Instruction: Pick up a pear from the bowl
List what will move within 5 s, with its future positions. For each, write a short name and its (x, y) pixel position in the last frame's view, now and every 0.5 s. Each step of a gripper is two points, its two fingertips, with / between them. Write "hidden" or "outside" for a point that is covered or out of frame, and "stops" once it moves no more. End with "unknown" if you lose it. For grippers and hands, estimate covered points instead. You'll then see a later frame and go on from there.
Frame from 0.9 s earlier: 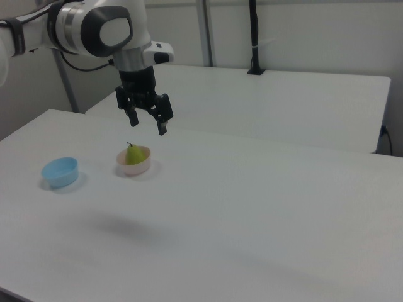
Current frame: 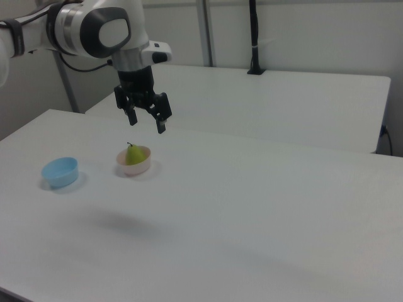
green pear: (135, 157) (135, 157) (135, 157) (135, 157) (135, 155) (135, 143) (149, 149) (169, 162) (189, 175) (195, 181) (196, 182)
gripper: (162, 131)/(136, 124) (140, 126)/(116, 120) (135, 146)/(113, 140) (141, 158)/(123, 154) (144, 160)/(127, 157) (143, 151)/(127, 150) (142, 132)/(126, 129) (188, 143)/(171, 141) (202, 177)/(185, 176) (206, 173)/(182, 171) (194, 147)/(169, 145)

